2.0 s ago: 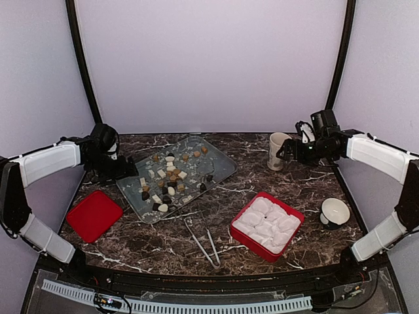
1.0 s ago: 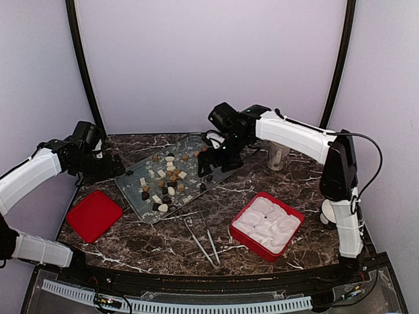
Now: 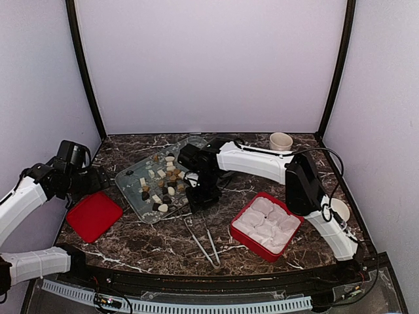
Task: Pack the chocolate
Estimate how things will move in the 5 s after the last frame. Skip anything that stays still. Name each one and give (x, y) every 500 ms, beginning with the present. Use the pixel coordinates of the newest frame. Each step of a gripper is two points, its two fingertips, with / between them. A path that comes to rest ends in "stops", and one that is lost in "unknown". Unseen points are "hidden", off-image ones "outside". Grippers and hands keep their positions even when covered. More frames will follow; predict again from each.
metal tongs with white handles: (203, 239) (208, 203) (213, 160) (223, 134) (230, 123) (231, 116) (230, 118) (229, 120) (228, 123) (213, 128) (169, 137)
robot's left gripper: (86, 191)/(110, 180) (88, 190)/(112, 181) (97, 152)/(119, 141) (154, 131)/(164, 122) (211, 151)/(217, 142) (228, 134)/(231, 125) (227, 136)/(230, 127) (228, 138)/(232, 128) (229, 139)/(232, 133) (216, 136)/(219, 130) (156, 142)/(163, 138)
robot's right gripper: (193, 214)/(204, 211) (200, 214)/(200, 214) (215, 142)/(215, 142) (233, 110)/(234, 110) (242, 102)/(242, 102) (245, 99)/(245, 99) (245, 101)/(245, 101) (245, 103)/(245, 103) (245, 102)/(244, 107) (270, 98)/(270, 111) (273, 112)/(283, 126)

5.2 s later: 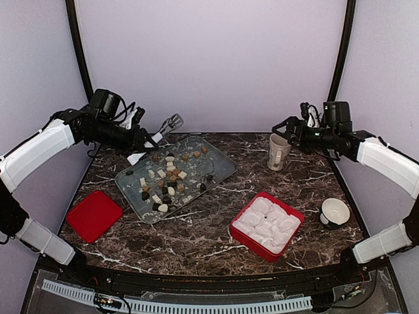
metal tongs with white handles: (156, 139) (164, 160) (180, 174) (188, 181) (190, 182) (197, 182) (210, 185) (228, 209) (238, 233) (241, 240) (243, 240)
small dark chocolate: (209, 178) (209, 178) (209, 178) (209, 178) (209, 177) (218, 176) (238, 177) (264, 207) (272, 236) (273, 243) (271, 246)
robot's left gripper: (150, 152)/(158, 149) (162, 178)/(170, 178) (176, 187)/(184, 189) (180, 189)/(188, 192) (182, 188)/(189, 191) (183, 187)/(189, 190) (193, 179)/(199, 182) (218, 216)/(222, 221) (225, 237)/(229, 242) (231, 244)/(235, 250) (230, 245)/(234, 251)
robot's right gripper: (273, 130)/(288, 141) (294, 144)/(314, 152) (293, 164)/(314, 171) (293, 167)/(314, 174) (293, 168)/(314, 174) (296, 167)/(317, 173) (302, 157)/(323, 165) (301, 163)/(319, 167) (304, 169)/(322, 172) (306, 175)/(324, 177) (305, 178)/(324, 180)

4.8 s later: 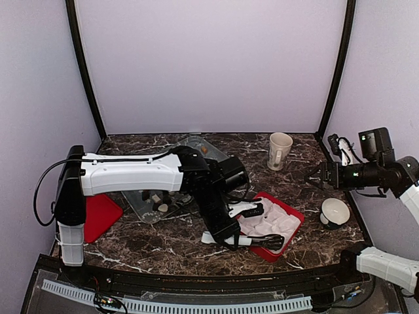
metal tongs with white handles: (243, 241) (244, 240) (236, 215) (210, 204) (184, 194) (179, 190) (185, 189) (187, 186) (186, 185) (192, 180) (223, 199)
small dark chocolate: (274, 244) (268, 248) stops
round dark chocolate: hidden hidden hidden hidden (203, 187) (203, 187) (203, 187) (204, 185) (204, 181) (211, 175) (254, 195)
robot's left gripper: (231, 245)/(235, 250) (231, 243)/(236, 250) (224, 220)/(229, 225) (159, 182)/(167, 184) (161, 194)/(170, 195) (170, 200)/(180, 200) (177, 198)/(187, 197) (179, 198)/(190, 197) (179, 195)/(188, 195) (185, 188)/(193, 189) (214, 206)/(220, 210)
robot's right gripper: (305, 178)/(324, 180) (306, 179)/(325, 180) (306, 175)/(326, 176) (299, 169)/(318, 171) (297, 166)/(315, 169) (296, 166)/(315, 170) (296, 166)/(314, 171) (295, 166)/(314, 171) (295, 166)/(314, 171) (296, 166)/(315, 171) (295, 162)/(313, 168)

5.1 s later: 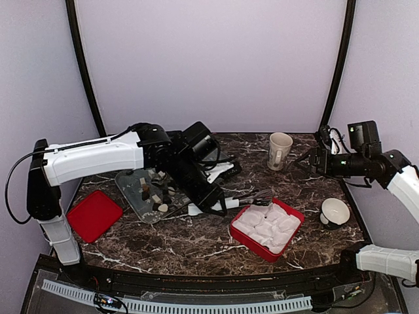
metal tongs with white handles: (230, 203) (249, 232) (250, 232) (253, 232) (238, 209) (170, 172) (127, 184) (127, 197) (128, 199) (128, 197) (129, 196)
round dark chocolate: (264, 200) (281, 234) (282, 234) (278, 238) stops
robot's left gripper: (219, 209)/(225, 214) (237, 234)/(241, 241) (238, 235)/(242, 241) (239, 234)/(244, 243) (227, 212)/(234, 219) (161, 179)/(171, 182) (119, 190)/(130, 190) (115, 204)/(125, 204) (117, 206)/(126, 208) (118, 202)/(128, 205) (119, 202)/(128, 205)

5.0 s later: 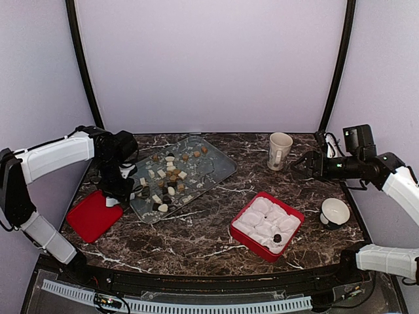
metal tongs with white handles: (128, 197) (132, 183) (147, 178) (178, 184) (231, 201) (253, 216) (261, 220) (235, 200) (197, 174) (169, 166) (146, 171)
oval dark chocolate: (145, 193) (151, 179) (166, 173) (200, 179) (260, 199) (283, 215) (290, 221) (291, 223) stops
robot's left gripper: (119, 202)/(128, 205) (123, 189)/(132, 191) (139, 185)/(146, 187) (165, 184)/(173, 186) (223, 201)/(229, 205) (242, 224)/(248, 229) (250, 226)/(256, 231) (253, 220)/(260, 226) (209, 186)/(217, 189) (135, 168)/(144, 168) (127, 177)/(137, 177)
robot's right gripper: (292, 167)/(309, 174) (291, 167)/(308, 174) (291, 167)/(308, 174) (291, 167)/(308, 174) (292, 167)/(310, 174) (295, 168)/(314, 176) (296, 170)/(315, 177) (296, 170)/(315, 177) (295, 166)/(314, 173) (292, 174)/(313, 181) (293, 171)/(314, 179)

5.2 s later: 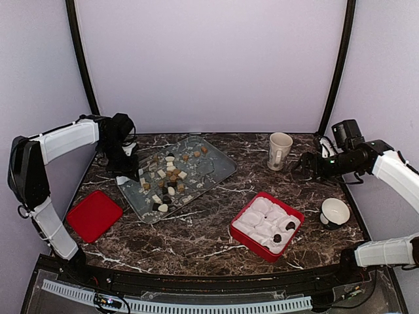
metal tongs with white handles: (138, 173) (137, 179) (137, 172) (183, 174) (231, 198) (248, 216) (250, 214) (252, 209) (198, 183) (138, 170) (132, 176)
white chocolate piece: (151, 173) (151, 173) (152, 165) (206, 166) (259, 191) (274, 212) stops
robot's left gripper: (129, 180)/(138, 180) (130, 185)/(137, 185) (129, 181)/(136, 182) (169, 171)/(175, 173) (229, 208)/(234, 212) (237, 219)/(242, 224) (239, 219)/(245, 225) (242, 213)/(249, 218) (185, 171)/(193, 174) (126, 179)/(135, 179) (121, 185)/(131, 184)

